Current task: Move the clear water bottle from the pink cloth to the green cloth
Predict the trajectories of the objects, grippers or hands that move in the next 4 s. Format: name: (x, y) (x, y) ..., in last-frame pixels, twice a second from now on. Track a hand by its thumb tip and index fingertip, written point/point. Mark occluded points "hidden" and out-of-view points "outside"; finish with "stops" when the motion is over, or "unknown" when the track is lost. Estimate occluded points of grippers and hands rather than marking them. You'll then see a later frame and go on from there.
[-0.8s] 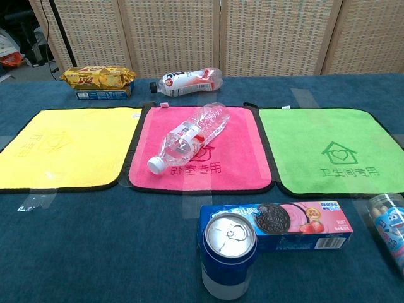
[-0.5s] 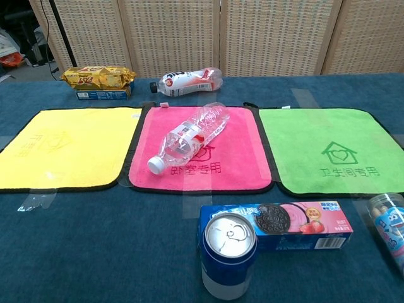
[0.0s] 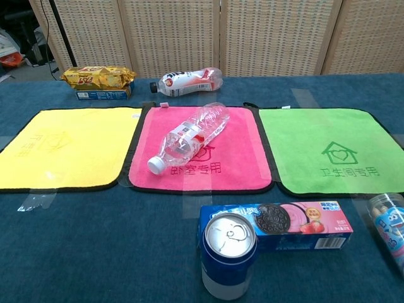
clear water bottle with white cap: (191, 136) (191, 136) (191, 136) (191, 136) (191, 136) (203, 135) (230, 134) (276, 135) (323, 136)
five-fingered robot hand: outside (283, 40)/(244, 27) (197, 57)/(168, 76) (163, 86)/(143, 103) (154, 112)/(144, 131) (174, 123)/(173, 146) (206, 123)/(210, 148) (253, 126)/(257, 150) (295, 121)/(301, 143)

